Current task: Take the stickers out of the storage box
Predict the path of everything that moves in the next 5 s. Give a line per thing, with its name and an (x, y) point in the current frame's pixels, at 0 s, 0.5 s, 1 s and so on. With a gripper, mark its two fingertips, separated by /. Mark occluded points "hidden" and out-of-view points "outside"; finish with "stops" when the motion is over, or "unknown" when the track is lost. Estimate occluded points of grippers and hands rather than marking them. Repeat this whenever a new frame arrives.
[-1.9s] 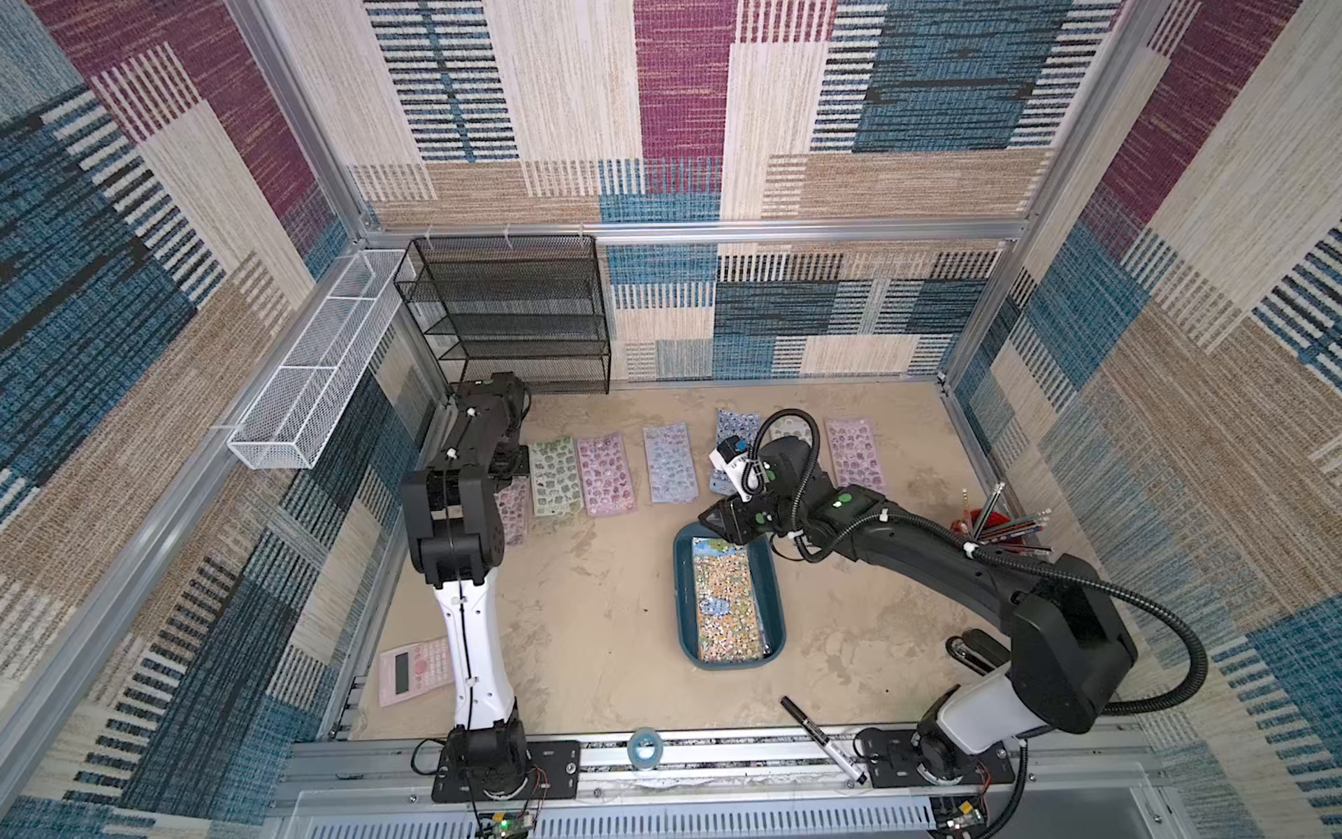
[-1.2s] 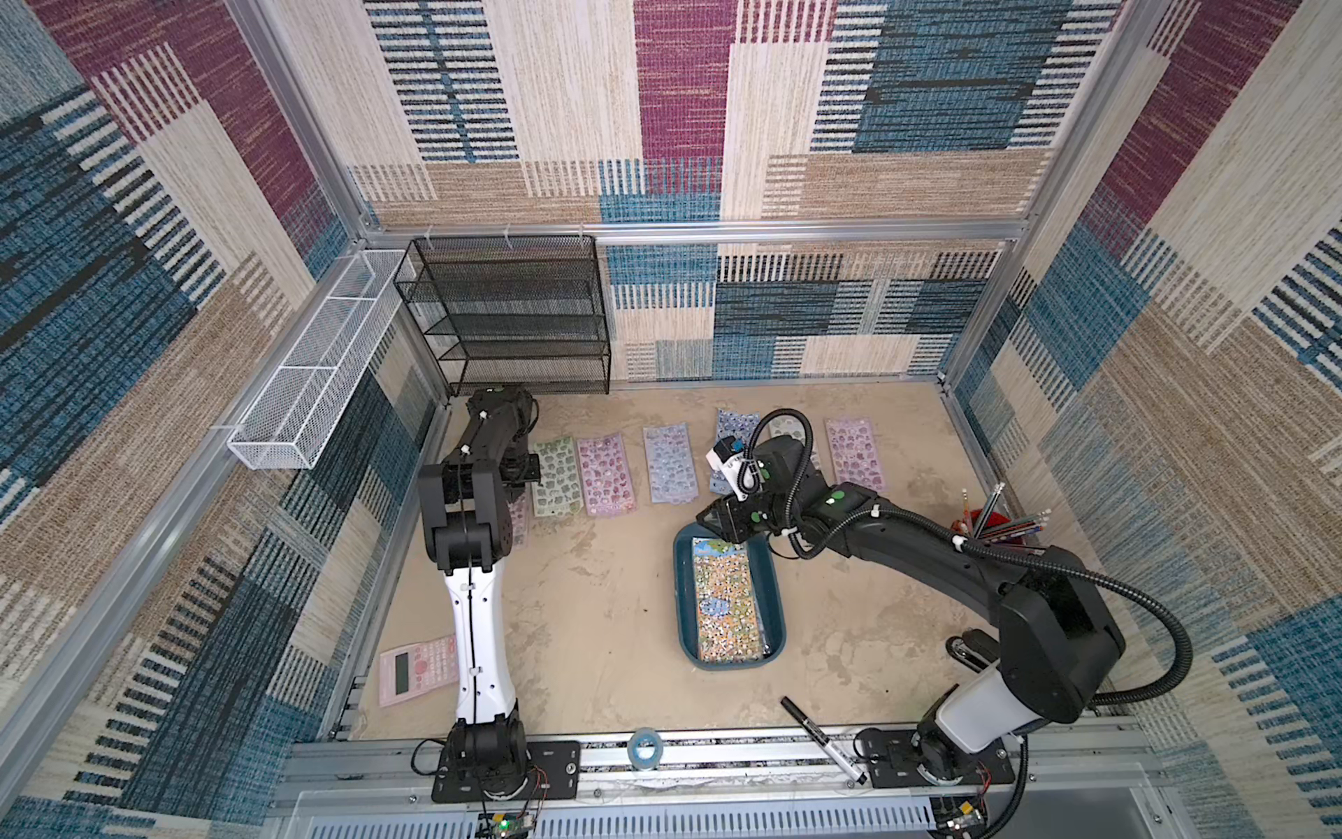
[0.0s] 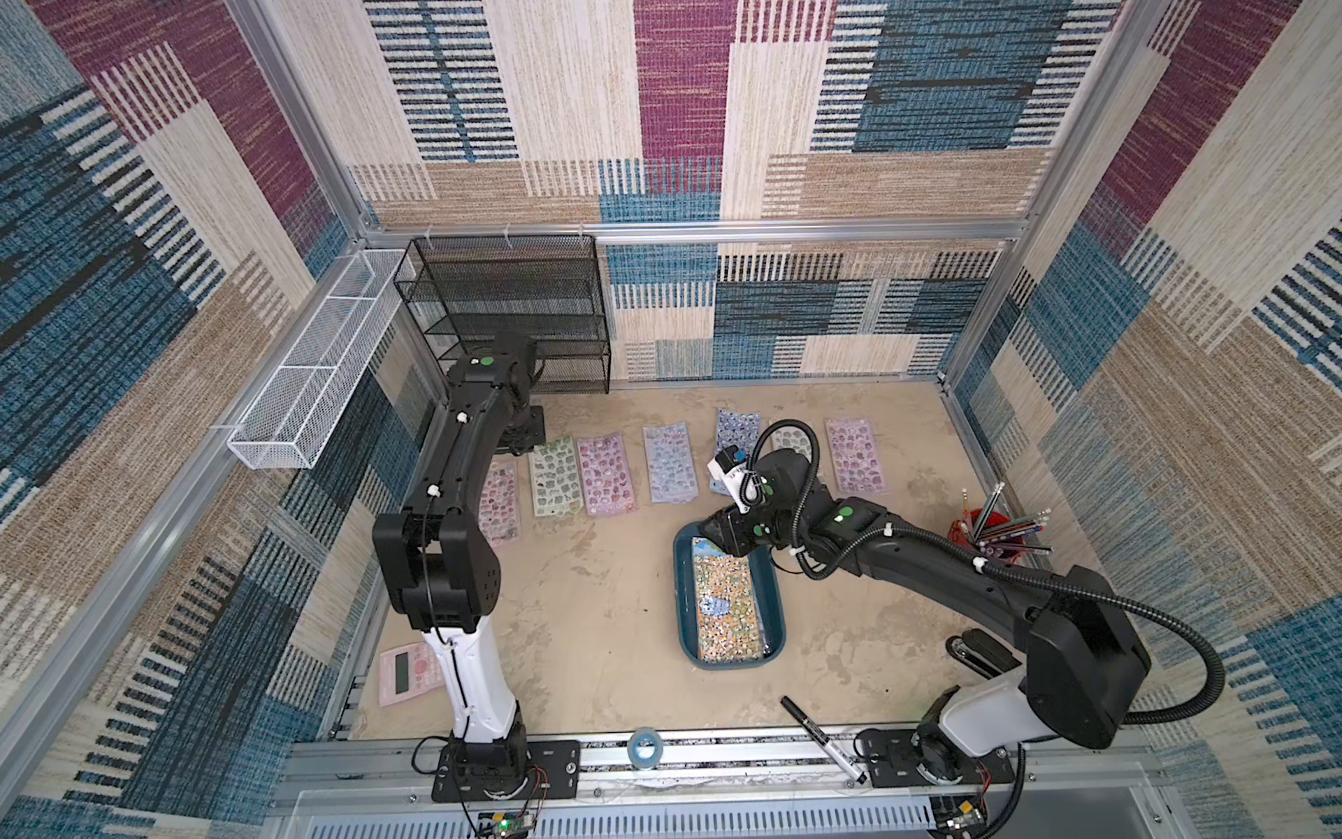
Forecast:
robot's left gripper: (507, 450)/(521, 449) (586, 544)/(618, 539) (629, 567)/(662, 560) (667, 568)/(692, 566) (654, 550)/(686, 548) (651, 597)/(684, 593) (677, 595)/(691, 593) (693, 587)/(704, 585) (685, 587)/(710, 584) (672, 574)/(698, 571) (688, 574)/(689, 574)
robot's right gripper: (699, 529)/(713, 523) (723, 567)/(725, 566) (708, 582)/(709, 582) (695, 591)/(696, 590) (718, 560)/(719, 560) (720, 593)/(721, 592) (701, 602)/(702, 602) (708, 581)/(710, 581) (705, 598)/(706, 598) stops

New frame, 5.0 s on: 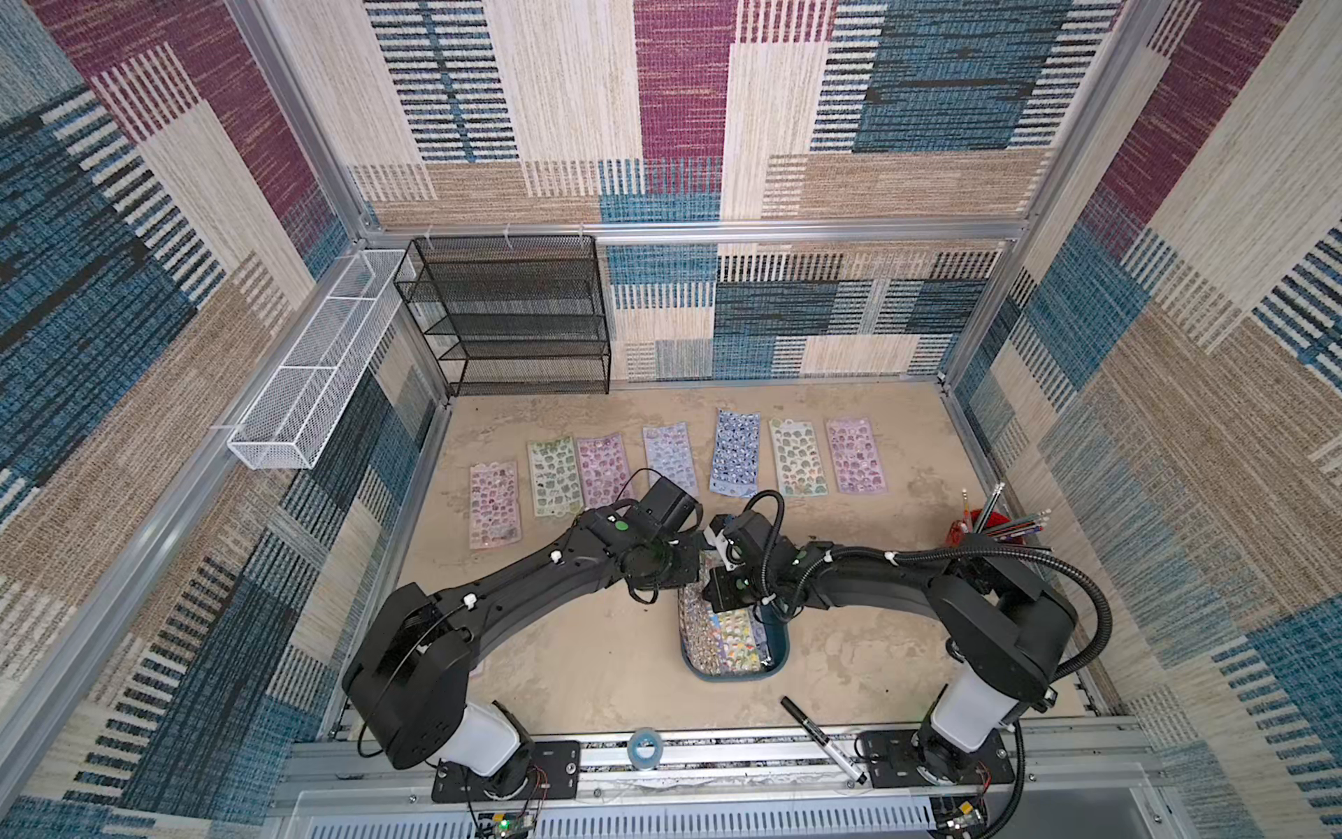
multicolour sticker sheet with blue-green header: (702, 608) (678, 572) (664, 538) (663, 523) (652, 531) (636, 547) (603, 587) (576, 605) (567, 609) stops
robot's left gripper: (688, 574)/(689, 574) (662, 542)/(663, 542) (637, 513)/(638, 513) (642, 492)/(642, 492) (622, 490)/(636, 484) (518, 500)/(572, 481) (497, 552)/(556, 528) (499, 563)/(557, 538) (538, 599)/(567, 583) (588, 613)/(589, 612) (583, 632)/(584, 631)
robot's right gripper: (707, 594)/(708, 594) (733, 582)/(733, 582) (713, 516)/(734, 511) (684, 531)/(694, 524) (680, 528)/(680, 528) (649, 562)/(649, 562) (611, 596)/(611, 596) (576, 599)/(588, 601) (604, 563)/(620, 562) (672, 533)/(673, 533) (678, 533)/(679, 533)

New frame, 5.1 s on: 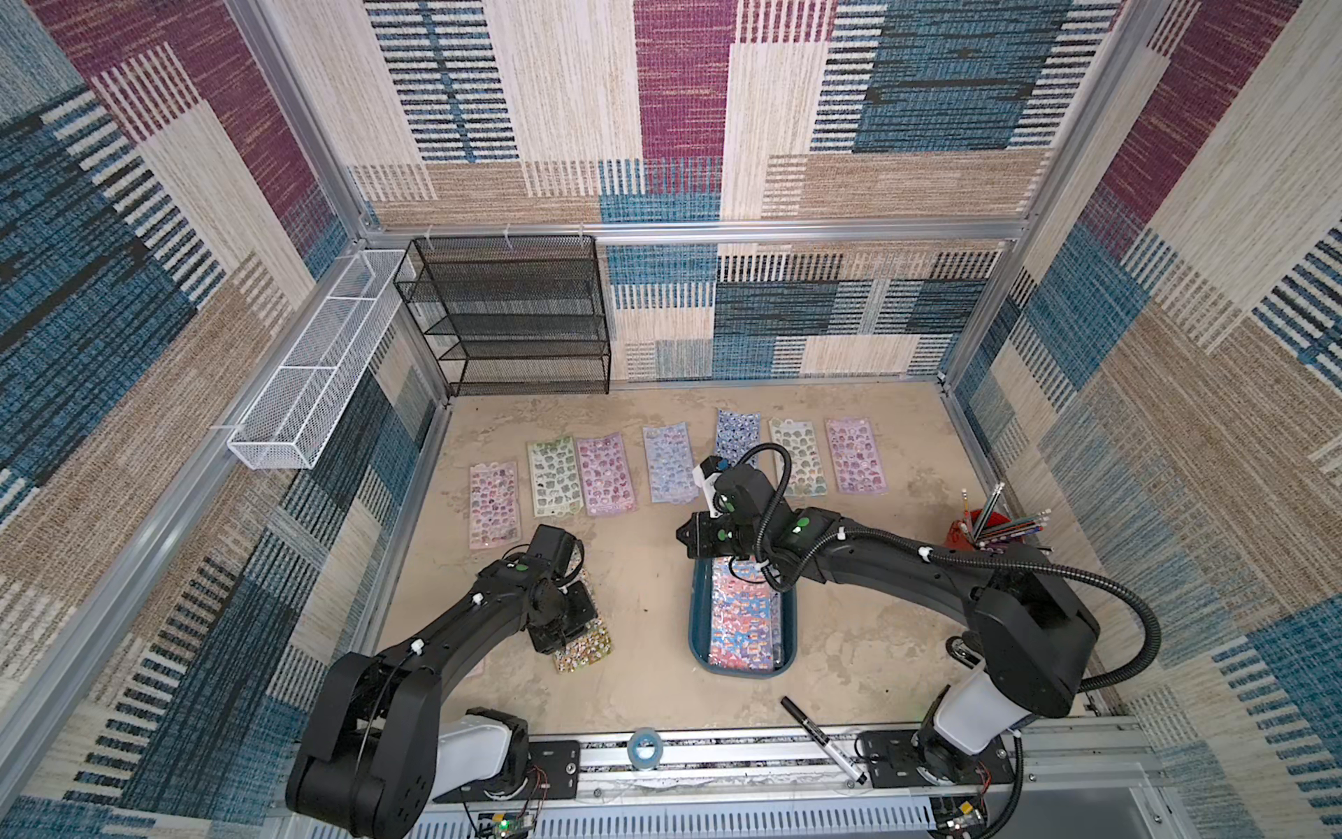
teal storage box: (742, 600) (742, 600) (742, 600) (738, 601) (730, 603) (728, 604) (725, 604) (717, 604) (702, 594) stops
multicolour sticker sheet with blue-green header: (564, 610) (544, 613) (533, 615) stops
pink and blue sticker sheet: (742, 606) (742, 606) (742, 606) (734, 606) (722, 608) (725, 610) (723, 610) (711, 610) (707, 598) stops
robot's left gripper: (581, 632)/(583, 631) (549, 636)/(550, 635) (550, 587)/(566, 577) (636, 585)/(671, 578) (672, 590)/(701, 586) (681, 600)/(684, 600) (681, 598)/(684, 597) (671, 601)/(674, 600) (652, 585)/(681, 581) (653, 576)/(681, 567) (665, 559)/(688, 550)
robot's right gripper: (678, 533)/(679, 533) (682, 532)/(683, 532) (712, 537)/(713, 537) (735, 579)/(736, 579) (704, 588)/(704, 588) (710, 584)/(710, 584) (743, 576)/(744, 576) (717, 594)/(717, 594) (702, 585)/(703, 585) stops

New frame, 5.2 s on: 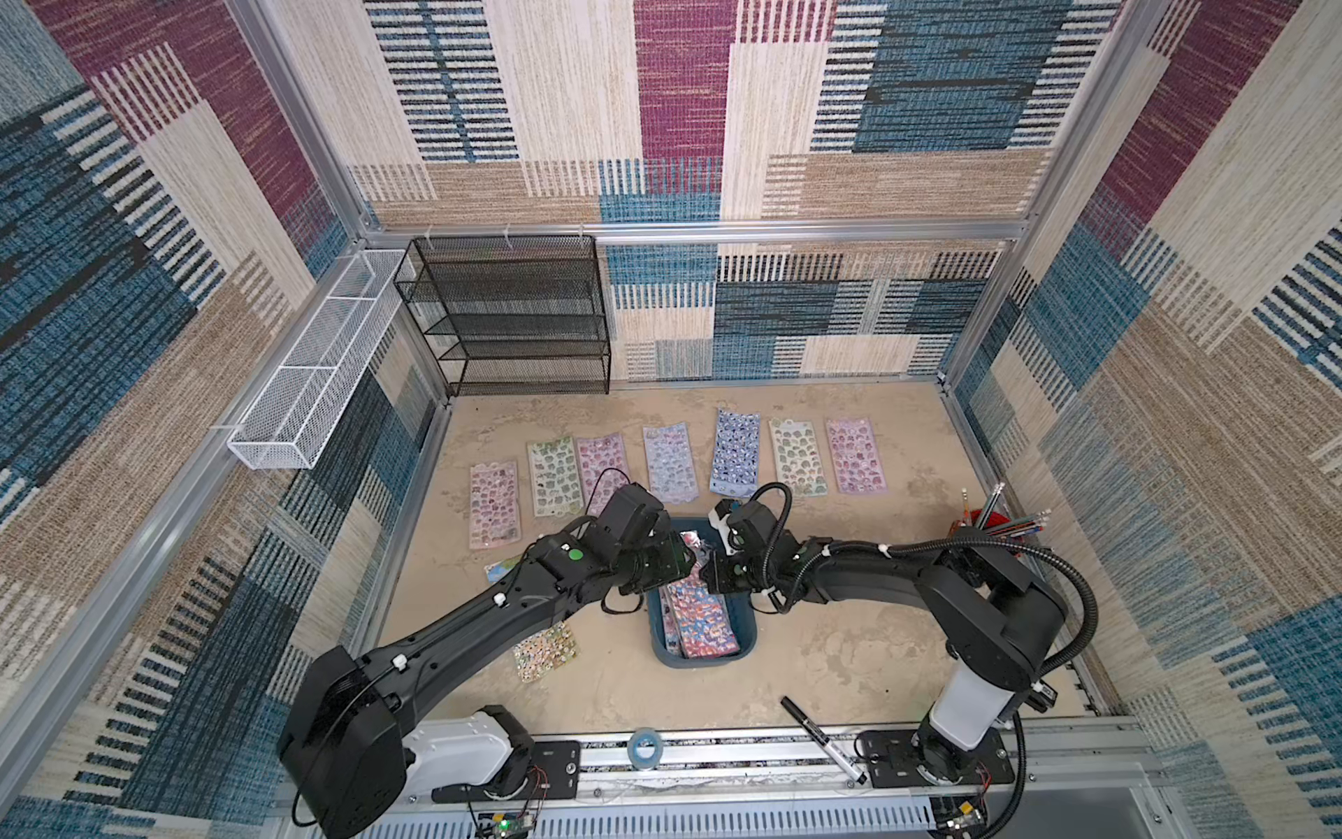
teal storage box: (702, 594) (702, 594) (702, 594) (704, 595) (725, 595) (759, 594) (781, 589) stops
pink and blue sticker sheet: (698, 596) (698, 596) (702, 596) (703, 596) (715, 586) (736, 570) (691, 540) (662, 519) (665, 499) (654, 500) (627, 542)
pale yellow sticker sheet: hidden hidden hidden (709, 600) (728, 599) (759, 598) (780, 596) stops
robot's left gripper: (669, 567)/(695, 558) (675, 575)/(708, 568) (662, 584)/(705, 581) (677, 591)/(702, 589) (697, 585)/(699, 584) (732, 558)/(734, 558) (663, 526)/(665, 526) (638, 513)/(640, 512) (648, 496)/(648, 496) (599, 481)/(627, 476) (497, 518)/(547, 498)
robot's right gripper: (707, 581)/(707, 581) (707, 580)/(708, 580) (708, 580)/(709, 580) (711, 580)/(712, 580) (716, 579)/(722, 579) (752, 576)/(768, 578) (777, 552)/(794, 555) (732, 493)/(749, 493) (685, 515)/(689, 510) (674, 504)/(674, 504) (644, 557)/(645, 556)

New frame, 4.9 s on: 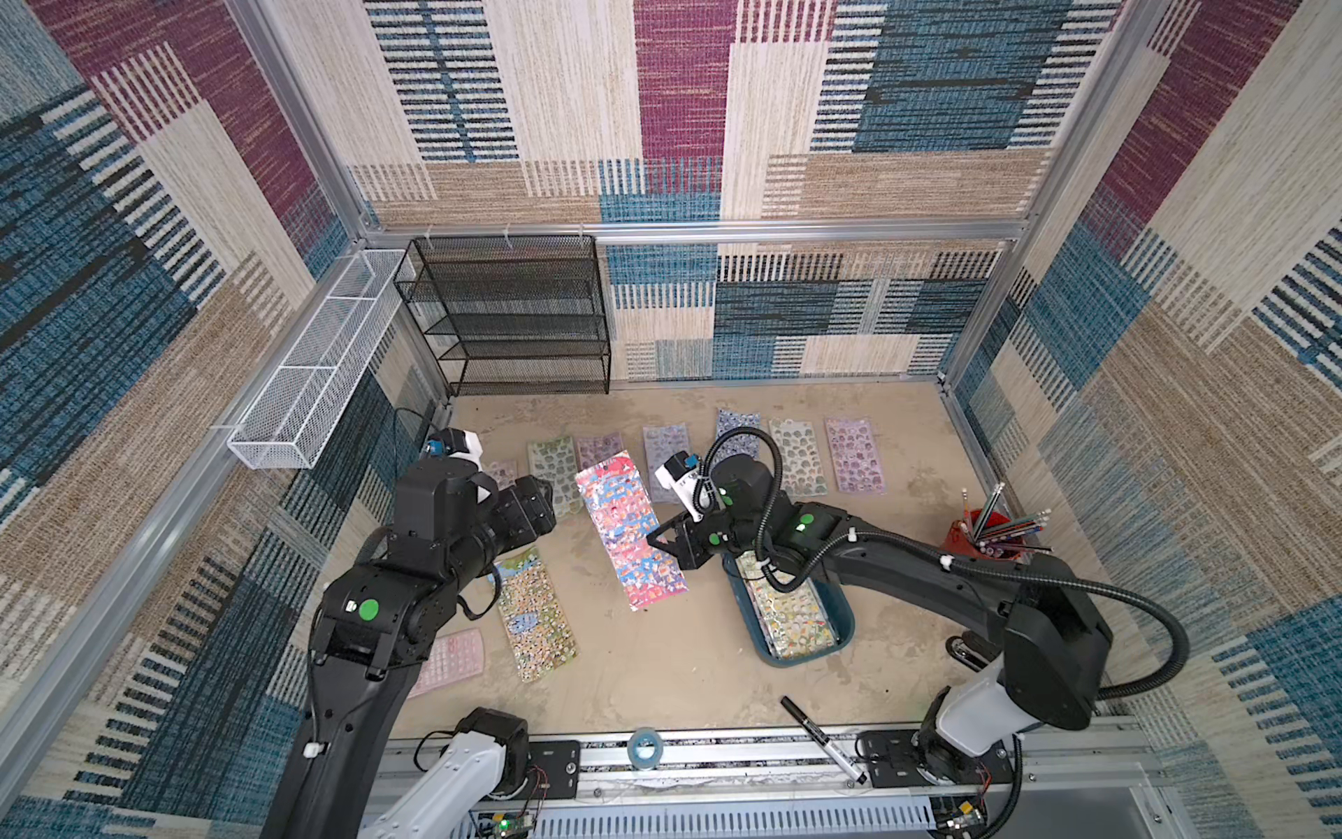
pink and blue sticker sheet: (629, 531) (621, 585) (614, 598) stops
robot's left gripper: (499, 508)/(549, 487) (508, 528)/(557, 508) (519, 534)/(564, 513) (528, 538)/(571, 517) (531, 540)/(573, 519) (538, 538)/(578, 517) (550, 534)/(584, 516) (609, 557)/(646, 549) (664, 574)/(703, 571) (690, 575)/(726, 573) (717, 564)/(749, 561)
robot's right gripper: (648, 541)/(649, 540) (636, 589)/(637, 589) (630, 600)/(631, 600) (617, 596)/(622, 597) (614, 596)/(629, 597) (611, 602)/(628, 602) (638, 543)/(660, 539) (758, 529)/(776, 528) (765, 569)/(766, 569) (767, 581)/(768, 581) (753, 565)/(754, 565)

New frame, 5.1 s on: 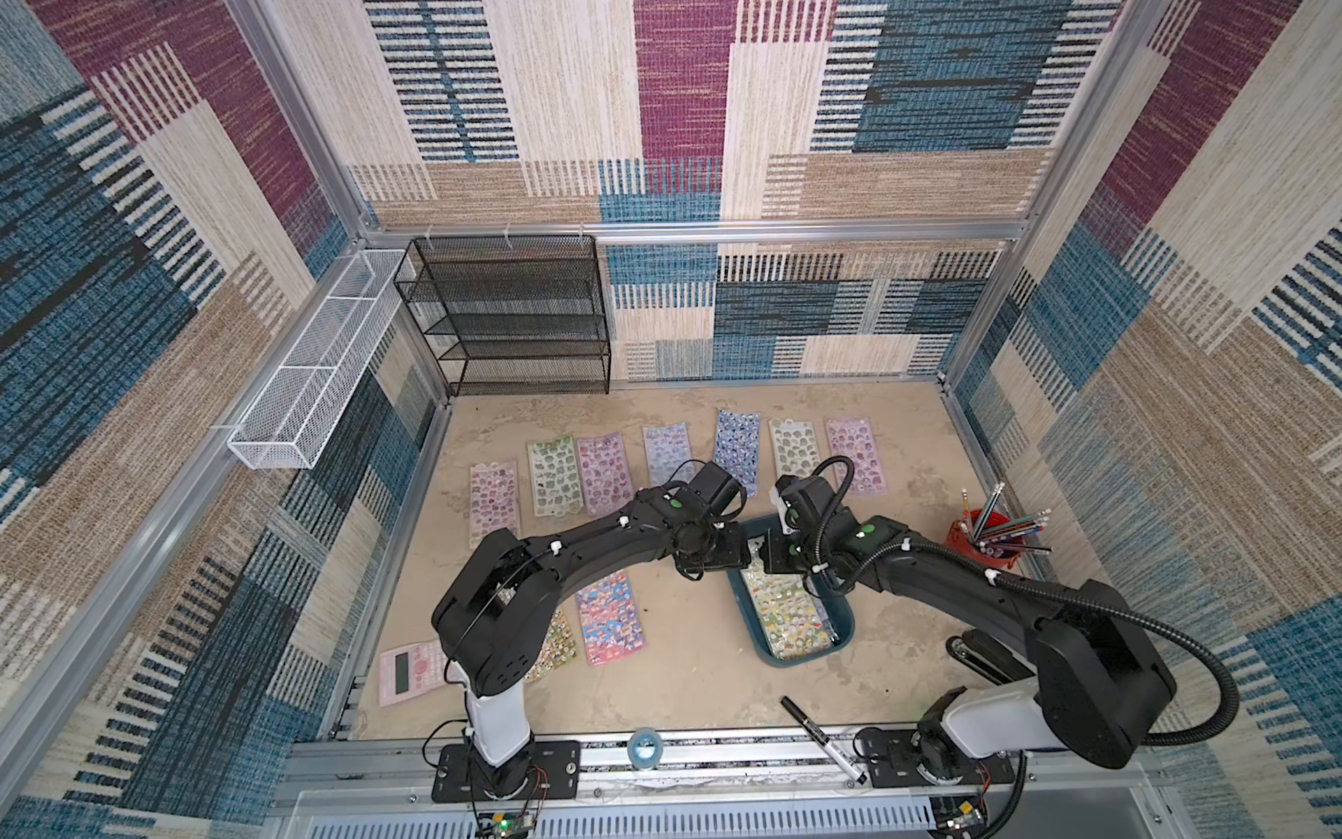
pale yellow sticker sheet: (784, 596) (788, 594) (787, 594) (780, 594) (763, 595) (749, 595) stops
robot's right gripper: (760, 553)/(765, 554) (780, 580)/(805, 581) (754, 588)/(774, 592) (776, 559)/(800, 561) (777, 592)/(790, 594) (748, 595)/(757, 599) stops

